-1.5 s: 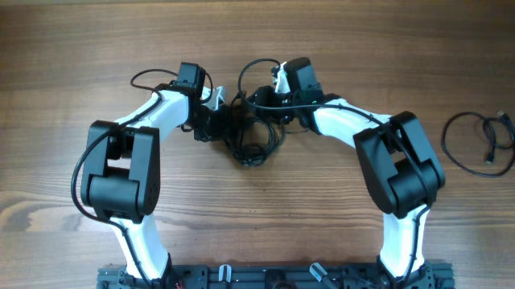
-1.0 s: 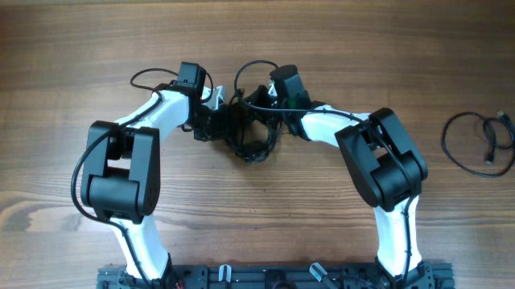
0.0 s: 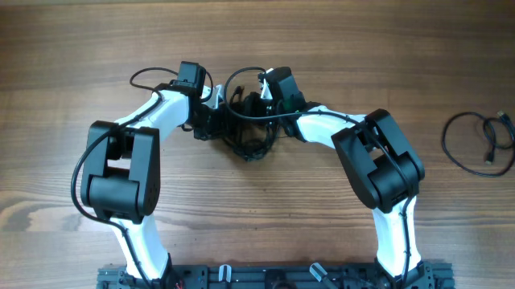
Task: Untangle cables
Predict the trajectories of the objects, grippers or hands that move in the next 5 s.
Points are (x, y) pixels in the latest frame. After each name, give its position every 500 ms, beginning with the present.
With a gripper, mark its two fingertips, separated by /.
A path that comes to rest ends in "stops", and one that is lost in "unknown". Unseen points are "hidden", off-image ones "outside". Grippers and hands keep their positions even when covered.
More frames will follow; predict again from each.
thick black cable: (245, 133) (248, 129) (250, 125) (241, 119) (220, 114) (213, 117) (210, 118) (206, 120) stops
thin black USB cable: (253, 127) (267, 120) (280, 114) (284, 108) (276, 105) (271, 111) (267, 120) (264, 129) (261, 136) stops
robot's left gripper: (234, 132)/(235, 132) (233, 130)/(234, 130) (233, 130)/(234, 130) (219, 125)/(219, 125) (196, 123)/(196, 123) (187, 124)/(187, 124) (179, 129)/(179, 129) (179, 124)/(183, 119) (183, 123)/(188, 118) (189, 123)/(196, 117) (192, 122)/(202, 114)
robot's right gripper: (238, 110)/(238, 110) (253, 81)/(253, 81) (321, 64)/(321, 64) (341, 97)/(341, 97) (342, 110)/(342, 110) (340, 121)/(340, 121) (342, 119)/(342, 120) (310, 114)/(319, 117) (266, 113)/(279, 112) (246, 117)/(270, 113) (249, 115)/(272, 112)

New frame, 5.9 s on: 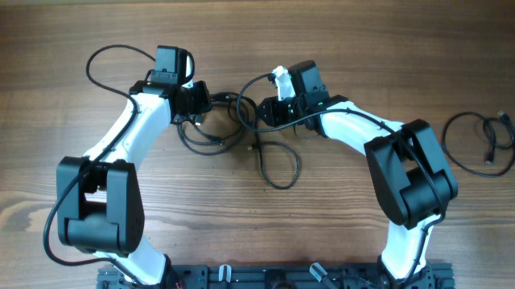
thin black USB cable: (261, 138) (259, 139) (258, 139) (258, 139) (258, 139) (255, 140) (255, 140) (253, 139) (240, 144) (227, 148) (222, 137)
robot's left gripper: (197, 104)/(208, 101) (193, 104)/(208, 99) (196, 104)/(211, 99) (196, 104)/(211, 99) (196, 104)/(211, 99) (196, 104)/(211, 99) (196, 104)/(211, 99) (196, 104)/(211, 99) (208, 104)/(227, 101) (217, 103)/(229, 103) (207, 105)/(208, 104)
robot's right gripper: (257, 111)/(266, 109) (256, 108)/(264, 106) (253, 110)/(261, 107) (253, 111)/(259, 108) (255, 110)/(257, 109) (253, 109)/(259, 107) (252, 110)/(258, 107) (253, 110)/(256, 109) (253, 113)/(253, 113) (242, 118)/(242, 118) (241, 118)/(242, 118)

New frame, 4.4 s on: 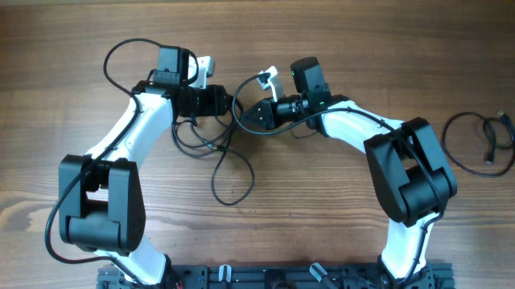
thick black cable: (207, 127) (205, 124) (196, 119) (204, 126) stops
thin black USB cable: (228, 150) (224, 141) (213, 120) (239, 118) (245, 117) (245, 117) (244, 118) (244, 118) (243, 119) (245, 120) (246, 124)
robot's left gripper: (214, 103)/(231, 103) (214, 103)/(216, 102) (198, 105)/(200, 105) (194, 105)/(196, 105) (192, 105)/(195, 104) (191, 106)/(197, 103) (179, 113)/(185, 110) (180, 114)/(187, 110) (183, 113)/(189, 110) stops
robot's right gripper: (242, 118)/(242, 118) (241, 119)/(242, 118) (234, 106)/(234, 106) (249, 96)/(249, 96) (261, 98)/(264, 99) (238, 110)/(250, 107) (232, 101)/(245, 97) (216, 110)/(231, 107) (204, 116)/(217, 111) (215, 117)/(223, 115) (222, 130)/(233, 124)

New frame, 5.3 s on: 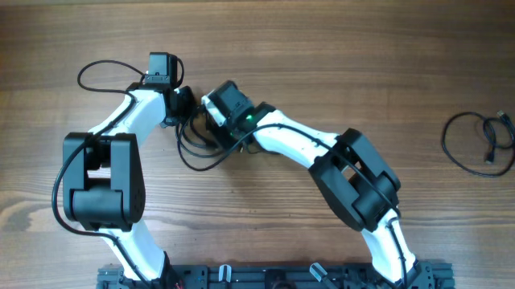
thick black cable: (208, 127) (211, 127) (214, 127) (215, 127) (216, 128) (216, 127) (217, 127) (217, 126) (219, 126) stops
thin black USB cable: (244, 125) (248, 132) (251, 138) (252, 140) (253, 139) (253, 135) (253, 134) (253, 133) (253, 135) stops
robot's left gripper: (185, 113)/(191, 110) (178, 116)/(195, 111) (178, 121)/(198, 117) (181, 118)/(197, 115) stops
robot's right gripper: (215, 136)/(225, 128) (221, 129)/(222, 129) (222, 130)/(222, 130) (231, 101)/(231, 101) (208, 138)/(220, 133) (215, 133)/(228, 124) (221, 122)/(231, 115) (226, 127)/(233, 121) (237, 129)/(237, 128) (234, 104)/(234, 104) (220, 126)/(230, 123)

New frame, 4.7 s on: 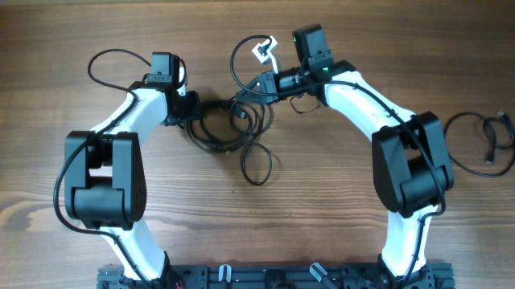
thick black cable: (222, 125) (222, 125) (222, 125) (229, 123) (231, 123) (231, 123) (230, 123) (228, 122) (231, 115) (249, 111) (280, 113)
thin black USB cable: (252, 138) (252, 138) (252, 138) (253, 140) (254, 140) (254, 140) (254, 140) (253, 134) (258, 114) (272, 96) (293, 94)
robot's left gripper: (182, 115)/(199, 112) (181, 115)/(200, 112) (181, 115)/(200, 111) (181, 115)/(200, 111) (193, 116)/(216, 111) (198, 116)/(206, 114) (198, 116)/(206, 114) (198, 116)/(205, 114) (197, 115)/(205, 113) (197, 114)/(205, 113) (223, 113)/(239, 113)
robot's right gripper: (237, 97)/(237, 97) (221, 130)/(232, 124) (233, 132)/(241, 128) (244, 126)/(244, 126) (235, 115)/(235, 115) (232, 120)/(243, 122) (216, 116)/(218, 116) (225, 110)/(225, 110) (230, 95)/(230, 96) (276, 51)/(276, 51) (272, 60)/(272, 60)

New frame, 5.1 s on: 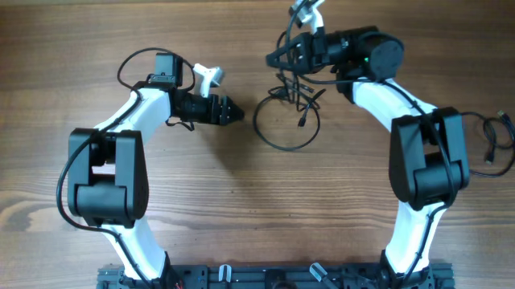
thick black cable: (286, 113) (273, 120) (259, 126) (247, 132) (249, 136) (265, 141) (291, 151) (304, 157) (280, 150) (256, 142) (233, 129)
thin black USB cable: (298, 93) (288, 103) (278, 113) (269, 122) (270, 131) (278, 142) (283, 155) (285, 161) (274, 157) (262, 153) (279, 140)
robot's left gripper: (230, 113)/(245, 115) (251, 108)/(267, 116) (247, 100)/(258, 107) (264, 101)/(267, 112) (276, 99)/(276, 113) (303, 116)/(299, 132) (325, 134)/(316, 153) (351, 164)/(343, 185) (357, 184)/(357, 186) (283, 129)/(283, 129) (212, 116)/(212, 116)
robot's right gripper: (265, 64)/(265, 64) (237, 84)/(237, 84) (226, 101)/(226, 101) (219, 104)/(219, 104) (218, 115)/(218, 115) (214, 118)/(214, 118) (214, 118)/(213, 118) (214, 118)/(213, 118) (212, 116)/(212, 116) (206, 112)/(206, 112) (247, 79)/(247, 79)

